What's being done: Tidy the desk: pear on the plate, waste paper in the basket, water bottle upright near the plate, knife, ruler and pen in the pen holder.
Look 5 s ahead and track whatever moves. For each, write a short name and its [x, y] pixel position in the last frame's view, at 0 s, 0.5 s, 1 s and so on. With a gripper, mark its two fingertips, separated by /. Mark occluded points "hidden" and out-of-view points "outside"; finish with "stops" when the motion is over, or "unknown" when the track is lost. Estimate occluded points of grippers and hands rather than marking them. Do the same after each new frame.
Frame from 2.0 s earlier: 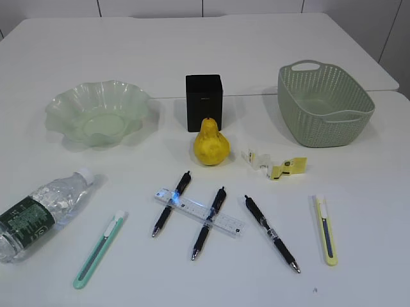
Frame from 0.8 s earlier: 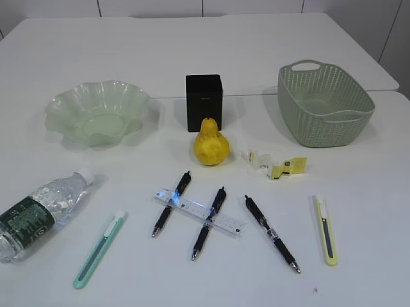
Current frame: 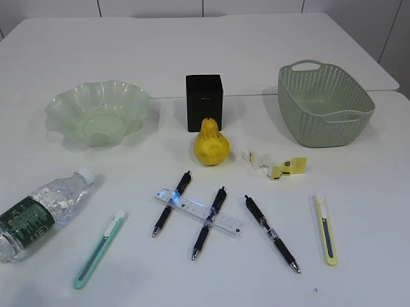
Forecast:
robot's left gripper: outside outside outside outside [46, 45]/[80, 52] [130, 84]/[162, 92] [180, 93]/[210, 98] [191, 108]/[219, 113] [198, 118]/[225, 123] [201, 125]/[227, 130] [201, 123]/[226, 128]

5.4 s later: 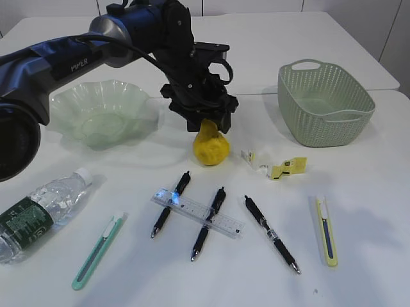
yellow pear: [211, 145] [211, 145] [212, 145] [212, 145] [208, 150] [203, 135] [167, 111] [122, 86] [91, 73] [104, 99] [107, 113]
robot's left gripper: [200, 122]/[225, 127] [198, 121]/[223, 127] [200, 132]/[225, 137] [206, 131]/[220, 134] [203, 135]/[215, 138] [197, 124]/[209, 126] [175, 82]/[189, 84] [117, 53]/[132, 56] [75, 55]/[90, 56] [95, 87]/[109, 87] [95, 102]/[108, 102]

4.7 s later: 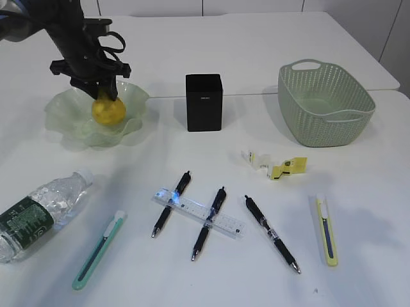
robot's left gripper: [96, 95]/[109, 95] [95, 102]/[108, 102] [93, 103]/[109, 102] [89, 98]/[109, 98] [55, 55]/[78, 53] outside outside outside outside outside outside
robot's right gripper: outside outside outside outside outside outside outside [368, 176]/[409, 173] [308, 139]/[340, 134] [286, 155]/[310, 146] [274, 159]/[293, 148]

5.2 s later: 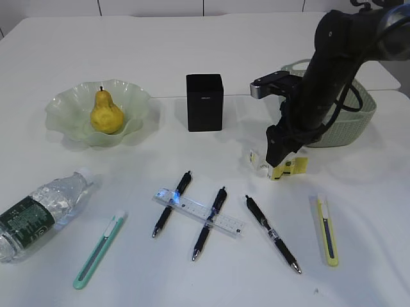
yellow and white waste paper: [275, 165] [279, 168] [283, 172] [287, 175] [289, 138] [291, 96] [316, 72] [341, 78] [346, 89] [333, 102] [325, 108]
robot's right gripper: [274, 164]/[291, 152] [271, 171]/[288, 160] [272, 178]/[286, 168] [277, 171]/[277, 170] [270, 141]/[270, 141] [270, 75]/[271, 75] [316, 71]/[316, 71] [337, 81]/[338, 81] [326, 88]/[338, 88] [323, 76]/[350, 77] [351, 9]/[381, 10]

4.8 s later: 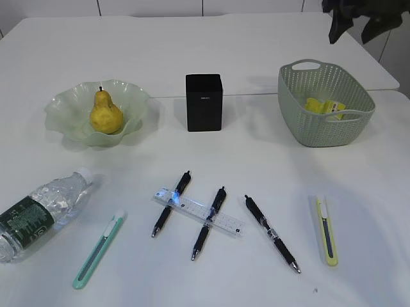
robot's left gripper: outside outside outside outside outside/[13, 152] [4, 137]/[37, 147] [30, 168]/[61, 181] [35, 189]/[63, 204] [40, 194]/[67, 208] [42, 204]/[66, 217] [44, 207]/[60, 215]
robot's right gripper: [336, 41]/[365, 41] [368, 30]/[401, 30] [401, 72]/outside outside outside outside outside stops

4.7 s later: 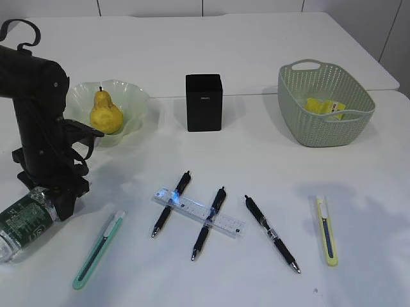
clear water bottle with green label: [38, 214] [36, 208] [21, 136] [14, 107] [21, 118] [35, 120] [50, 134] [53, 140] stops
robot's left gripper: [44, 207]/[61, 216] [44, 205]/[60, 213] [31, 114]/[51, 121] [6, 79]/[31, 85] outside/[22, 81] [29, 100]/[51, 99] [46, 120]/[66, 120] [47, 122]/[68, 122] [42, 124]/[69, 121] stops

